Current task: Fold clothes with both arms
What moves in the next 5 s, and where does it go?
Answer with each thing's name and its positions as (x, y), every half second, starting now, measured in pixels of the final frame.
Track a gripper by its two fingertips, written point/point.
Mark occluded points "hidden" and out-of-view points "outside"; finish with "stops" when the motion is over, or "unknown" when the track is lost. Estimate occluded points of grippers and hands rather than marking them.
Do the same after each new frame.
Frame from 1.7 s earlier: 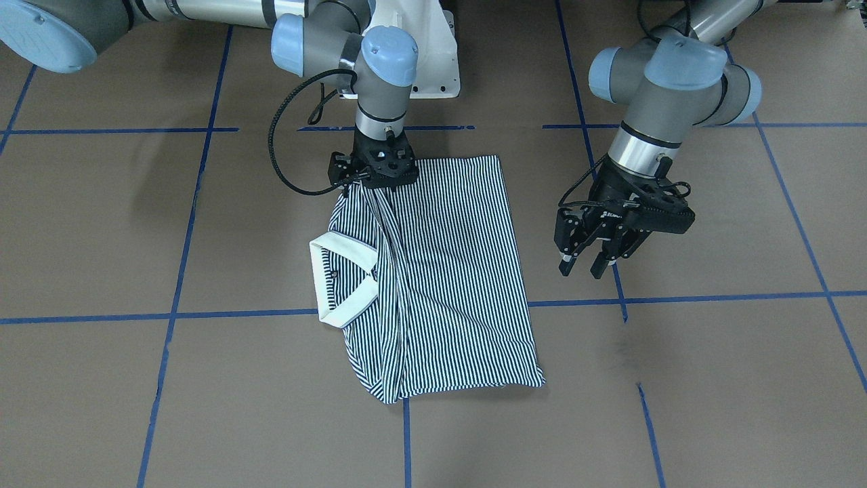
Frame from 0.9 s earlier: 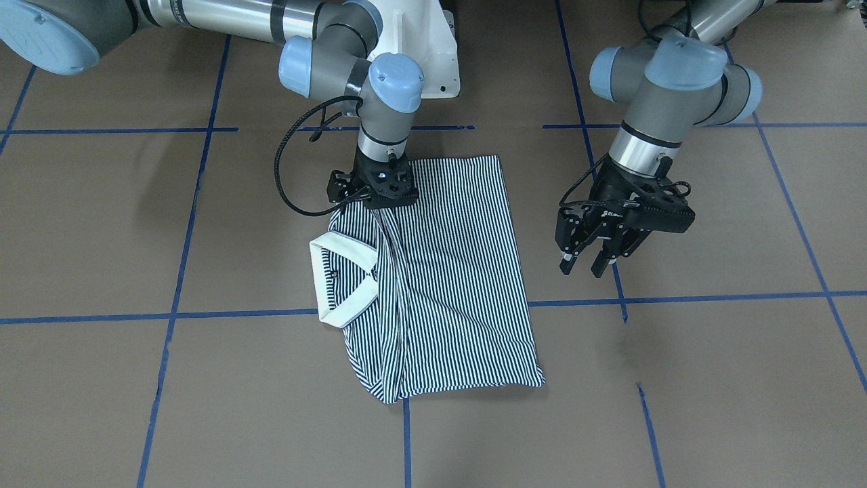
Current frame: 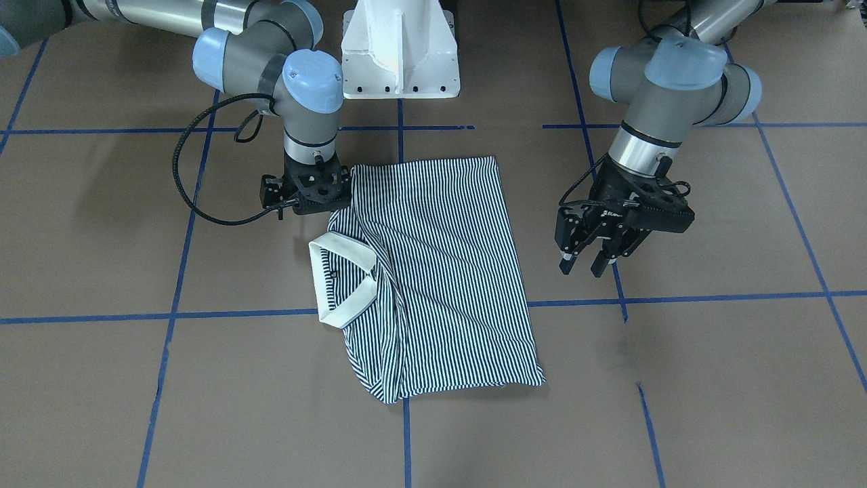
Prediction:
robot's left gripper: (593, 276)/(564, 273) (593, 274)/(563, 271) (591, 272)/(562, 269) (591, 272)/(561, 268) (590, 270)/(560, 267) (585, 264)/(556, 260) (586, 263)/(557, 258) (586, 262)/(557, 258) stops
robot's right gripper: (330, 210)/(283, 218) (366, 233)/(318, 239) (399, 268)/(352, 273) (364, 289)/(315, 294) (340, 285)/(289, 290) (373, 230)/(328, 223) (373, 193)/(342, 178) (373, 185)/(348, 170) (370, 186)/(346, 172) (368, 189)/(345, 175) (357, 185)/(353, 183)

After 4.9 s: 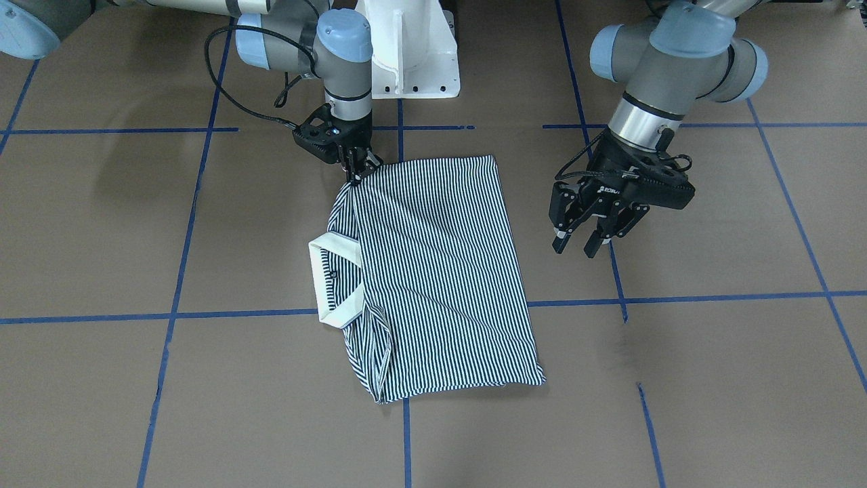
striped shirt with white collar: (432, 279) (430, 277) (428, 275) (427, 274) (427, 274) (426, 274) (426, 273) (421, 265) (409, 241) (405, 243) (408, 261)
robot's left gripper: (586, 256)/(557, 252) (584, 249)/(555, 245) (538, 183)/(512, 183) (511, 156)/(487, 160) (494, 151)/(471, 156) (488, 155)/(472, 158) (480, 156)/(478, 156) (475, 142)/(475, 142) (475, 115)/(474, 115) (493, 185)/(492, 185) (498, 235)/(497, 235)
robot's right gripper: (358, 186)/(352, 182) (356, 179)/(354, 178) (352, 170)/(351, 169) (350, 169)/(349, 168) (350, 169)/(349, 168) (349, 169)/(348, 168) (349, 169)/(348, 168) (345, 160)/(344, 160) (330, 128)/(329, 127) (335, 203)/(333, 202) (348, 279)/(347, 278)

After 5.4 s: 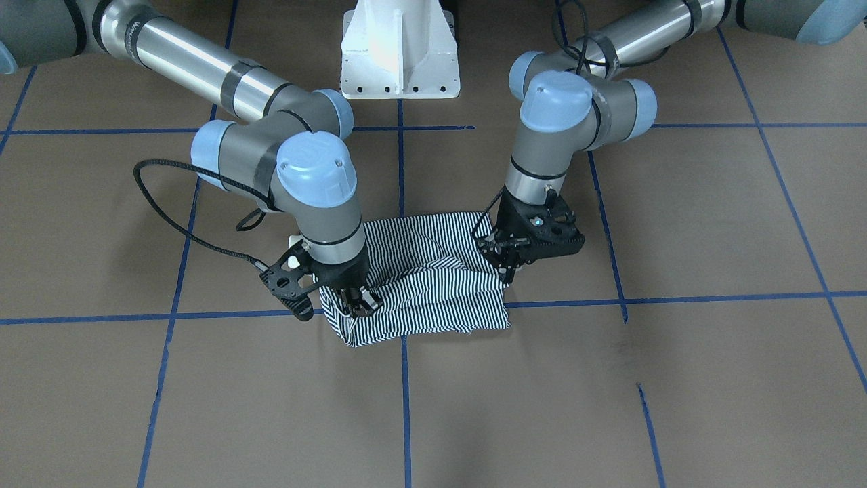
striped shirt with white collar: (410, 275) (417, 288) (421, 297) stops
robot's left gripper: (505, 281)/(504, 281) (538, 348)/(527, 349) (527, 310)/(494, 311) (467, 291)/(467, 291) (459, 313)/(459, 313) (465, 370)/(465, 370) (464, 391)/(463, 391) (462, 357)/(462, 357) (447, 328)/(447, 328) (463, 324)/(463, 324) (476, 338)/(475, 338)
robot's right gripper: (357, 314)/(355, 312) (363, 368)/(334, 346) (345, 365)/(304, 337) (330, 355)/(290, 327) (328, 351)/(288, 324) (319, 345)/(280, 318) (326, 338)/(287, 312) (357, 321)/(319, 297) stops

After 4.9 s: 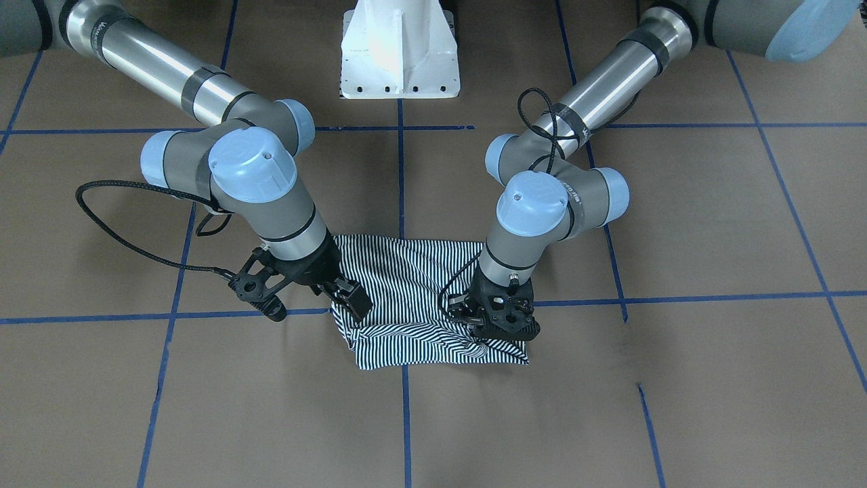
striped shirt with white collar: (421, 297) (422, 298) (422, 299) (423, 300) (423, 300) (421, 302) (396, 333) stops
robot's left gripper: (474, 334)/(473, 334) (484, 373)/(484, 373) (493, 404)/(493, 404) (522, 388)/(522, 387) (548, 361)/(548, 361) (552, 354)/(552, 354) (556, 352)/(555, 352) (567, 345)/(567, 345) (634, 316)/(633, 316) (794, 300)/(791, 299) outside
robot's right gripper: (361, 318)/(323, 294) (358, 315)/(321, 290) (357, 307)/(321, 283) (383, 294)/(356, 277) (396, 304)/(396, 304) (396, 328)/(396, 328) (340, 397)/(340, 397) (285, 423)/(284, 423) (144, 397)/(127, 388) outside outside

